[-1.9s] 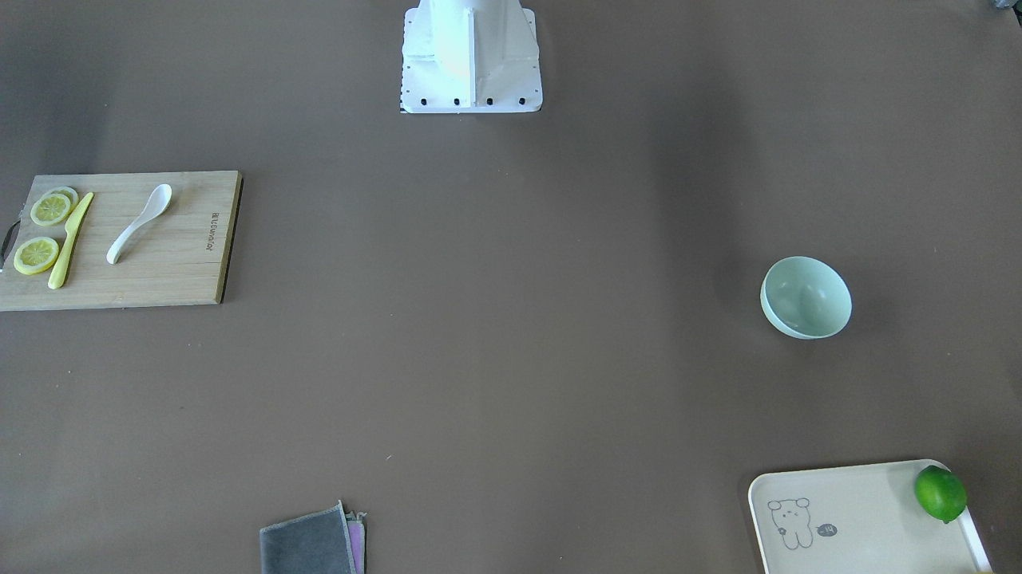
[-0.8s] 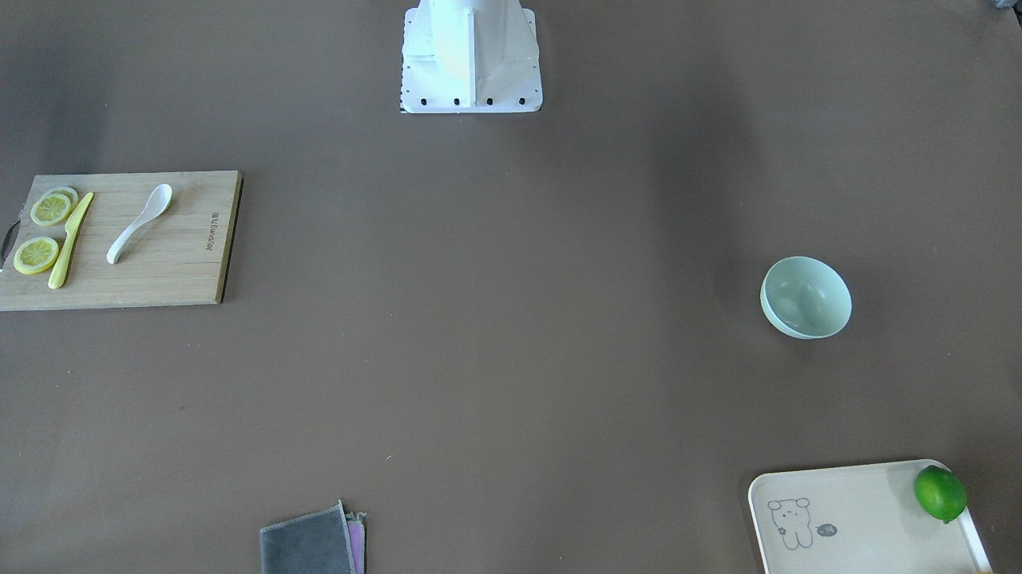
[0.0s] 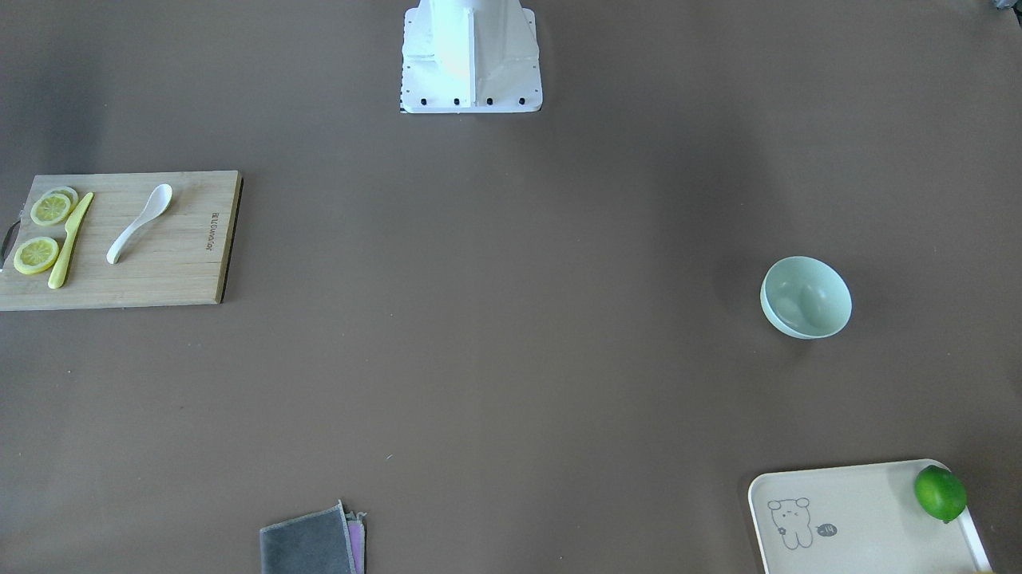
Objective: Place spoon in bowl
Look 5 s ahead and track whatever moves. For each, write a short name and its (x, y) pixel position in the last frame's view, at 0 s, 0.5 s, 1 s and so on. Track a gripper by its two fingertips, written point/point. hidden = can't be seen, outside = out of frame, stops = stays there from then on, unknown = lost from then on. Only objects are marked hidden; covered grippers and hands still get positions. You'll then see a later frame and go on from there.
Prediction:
light green bowl: (805, 297) (805, 297) (805, 297) (805, 297) (772, 296) (694, 293) (606, 285) (507, 271) (469, 265) stops
robot's left gripper: outside (1019, 273)/(957, 249) (906, 301)/(853, 283) (865, 315)/(819, 299) (822, 317)/(818, 316) (721, 315)/(719, 314) (563, 294)/(561, 293) (520, 282)/(509, 279) (558, 286)/(511, 274) (733, 283)/(676, 262) (948, 273)/(886, 245)
robot's right gripper: outside outside (20, 228)/outside (23, 229)/outside (23, 229)/outside (22, 228)/outside (21, 228)/outside (22, 228)/outside (29, 227)/outside (45, 224)/outside (90, 223)/(36, 215)

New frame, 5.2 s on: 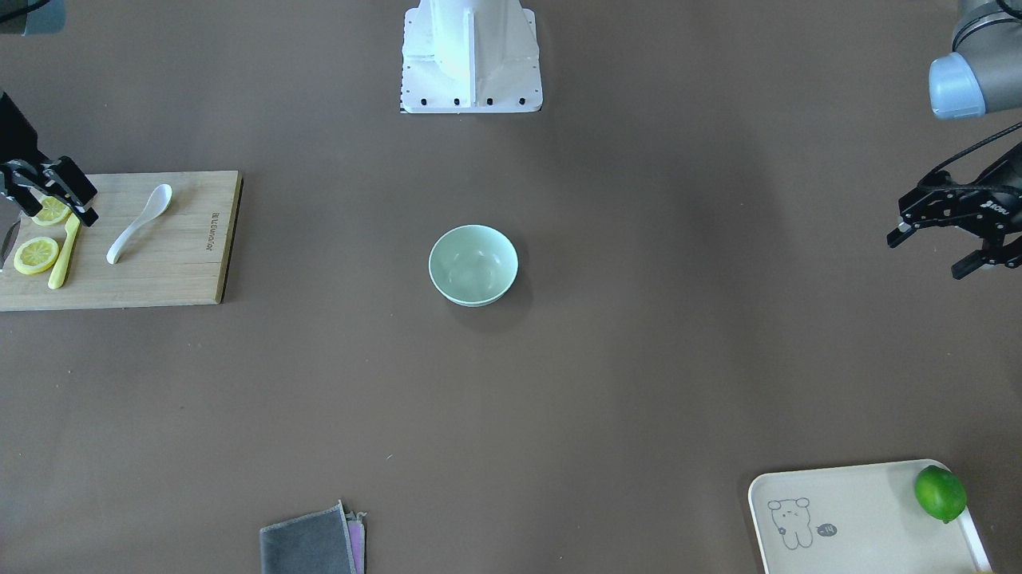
white soup spoon: (142, 218) (143, 218) (145, 217) (196, 223) (294, 235) (392, 246) (445, 257) (453, 268) stops
robot's left gripper: (969, 268)/(907, 240) (973, 266)/(912, 237) (973, 265)/(912, 237) (973, 265)/(912, 237) (971, 266)/(910, 238) (970, 266)/(909, 239) (970, 267)/(909, 240) (969, 266)/(908, 239) (1011, 262)/(947, 237) outside outside
robot's right gripper: (116, 227)/(68, 216) (148, 238)/(109, 226) (139, 240)/(128, 236) (161, 235)/(153, 232) (264, 250)/(255, 246) (392, 261)/(385, 256) (440, 268)/(431, 262) (454, 259)/(411, 233) (353, 260)/(290, 240) (154, 263)/(73, 261) outside

